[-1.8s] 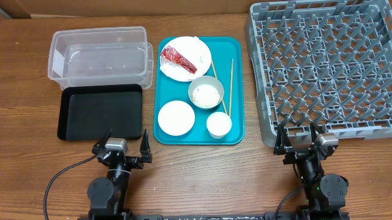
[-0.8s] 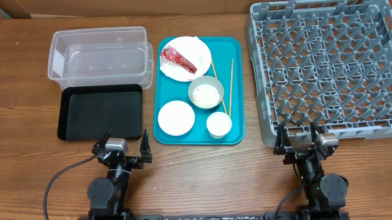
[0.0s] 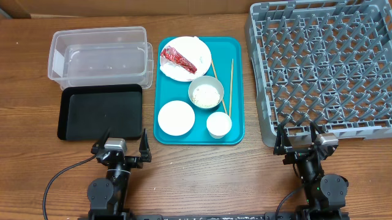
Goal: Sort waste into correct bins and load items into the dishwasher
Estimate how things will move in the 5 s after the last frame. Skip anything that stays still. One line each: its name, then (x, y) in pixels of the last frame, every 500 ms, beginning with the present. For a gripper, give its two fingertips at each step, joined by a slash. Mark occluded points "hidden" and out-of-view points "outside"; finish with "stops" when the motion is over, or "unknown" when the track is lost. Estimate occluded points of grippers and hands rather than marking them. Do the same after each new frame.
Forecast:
red wrapper: (178, 59) (178, 59) (178, 59) (178, 59) (178, 59) (178, 59) (179, 60) (182, 62) (184, 64) (159, 50) (121, 49)
white paper napkin: (184, 59) (184, 59) (184, 59) (184, 59) (184, 59) (184, 59) (185, 59) (186, 60) (189, 59) (168, 41) (131, 42)
robot's left gripper: (112, 128)/(144, 130) (107, 123)/(141, 125) (98, 102)/(136, 104) (119, 47)/(154, 50) (155, 37)/(185, 39) (171, 60)/(194, 59) (176, 58)/(202, 55) (178, 67)/(203, 63) (191, 68)/(191, 68) (171, 46)/(171, 46) (121, 45)/(124, 43)
robot's right gripper: (280, 125)/(310, 122) (279, 125)/(310, 122) (289, 114)/(324, 110) (292, 87)/(331, 84) (272, 77)/(305, 75) (266, 88)/(296, 86) (266, 88)/(296, 86) (266, 90)/(296, 88) (266, 90)/(296, 88) (265, 90)/(295, 88) (263, 89)/(292, 87)

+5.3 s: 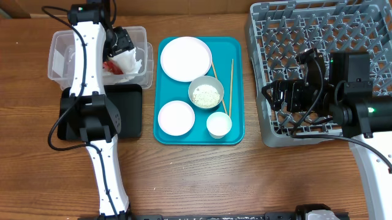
grey bowl: (206, 92) (206, 92) (206, 92) (206, 92) (206, 92) (206, 92) (206, 91) (206, 90) (194, 73) (159, 72) (133, 90)
rice leftovers: (206, 95) (206, 95) (206, 95) (206, 95) (206, 95) (206, 95) (206, 95) (206, 93) (191, 77) (155, 77) (129, 95)
robot's left gripper: (110, 59)/(129, 50) (101, 48)/(127, 39) (153, 57)/(181, 56) (194, 78)/(216, 83) (218, 86)/(232, 90) (220, 93)/(228, 94) (219, 99)/(225, 100) (221, 96)/(221, 96) (210, 75)/(210, 75) (185, 67)/(185, 67) (139, 94)/(139, 94)
robot's right gripper: (263, 91)/(292, 88) (260, 91)/(288, 88) (260, 93)/(287, 90) (299, 72)/(329, 79) (313, 74)/(342, 86) stops

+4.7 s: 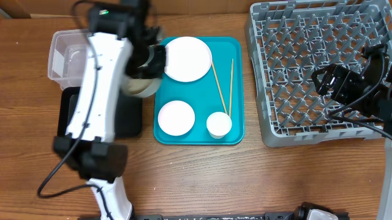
grey bowl: (141, 78) (127, 98) (111, 113) (95, 100) (93, 94) (109, 84) (125, 74) (140, 64) (166, 75) (191, 86) (201, 91)
rice leftovers: (138, 82) (123, 103) (107, 121) (89, 123) (89, 120) stops
robot's left gripper: (162, 77)/(163, 77) (136, 103)/(136, 103) (118, 105)/(118, 105) (96, 92)/(96, 92) (90, 84)/(90, 84) (90, 85)/(90, 85) (87, 79)/(87, 79) (149, 55)/(149, 55) (215, 78)/(215, 78) (211, 94)/(211, 94) (206, 97)/(215, 103)

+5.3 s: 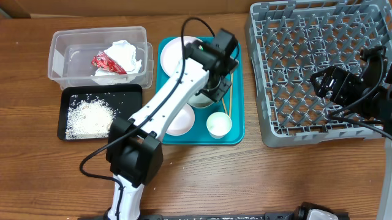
white cup: (219, 125) (219, 125) (219, 125) (223, 124) (225, 90) (222, 80) (219, 72) (215, 67) (213, 68) (218, 65) (226, 60)
robot's left gripper: (207, 89)/(219, 96) (205, 107)/(217, 112) (211, 117)/(216, 119) (214, 120)/(214, 120) (216, 92)/(217, 92) (212, 74)/(212, 74) (211, 75)/(211, 75) (208, 73)/(208, 73) (207, 73)/(207, 73) (207, 73)/(207, 73) (207, 74)/(207, 68)
robot's right gripper: (311, 78)/(340, 90) (311, 78)/(340, 90) (311, 78)/(340, 90) (311, 78)/(340, 90) (300, 71)/(322, 81) (241, 62)/(255, 60) (228, 63)/(238, 57) (224, 69)/(229, 62) (219, 73)/(224, 66) (217, 76)/(222, 69) (223, 70)/(228, 66)

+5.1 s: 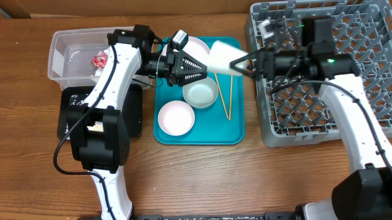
grey bowl: (200, 92) (200, 92) (200, 92) (200, 92) (200, 92) (200, 92) (201, 93) (203, 94) (240, 26) hidden hidden
white cup: (227, 59) (273, 78) (307, 108) (304, 114) (300, 120) (300, 120) (300, 120) (300, 120) (300, 120) (300, 120) hidden
robot's left gripper: (206, 73)/(206, 67) (178, 55)/(187, 52) (160, 52)/(177, 54) (157, 52)/(174, 55) (153, 49)/(172, 52) (115, 44)/(150, 41) (111, 43)/(146, 39) stops
robot's right gripper: (232, 65)/(237, 62) (277, 82)/(295, 90) (302, 102)/(323, 112) (294, 109)/(319, 120) (296, 78)/(321, 89) (225, 74)/(244, 79) (215, 96)/(224, 98) (219, 97)/(219, 97) (269, 25)/(269, 25) (328, 8)/(329, 8) (312, 15)/(312, 15)

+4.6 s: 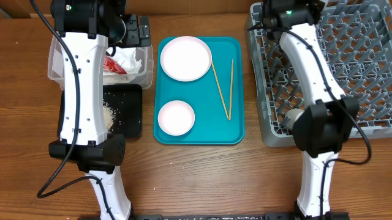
grey bowl: hidden hidden (291, 11) (288, 16) (278, 21) (266, 29) (263, 32) stops
small pinkish-white dish: (176, 118) (176, 118) (176, 118) (176, 118) (176, 118) (176, 118) (176, 118) (176, 118) (177, 118) (181, 115) (187, 110)
robot's right gripper: (323, 7)/(323, 7) (307, 16)/(307, 16) (301, 20)/(301, 20) (297, 24)/(297, 24) (284, 30)/(288, 30) (261, 45)/(270, 44) (249, 41)/(269, 42) (219, 49)/(243, 53) (191, 116)/(205, 117) (201, 118)/(207, 119) (206, 112)/(206, 112)

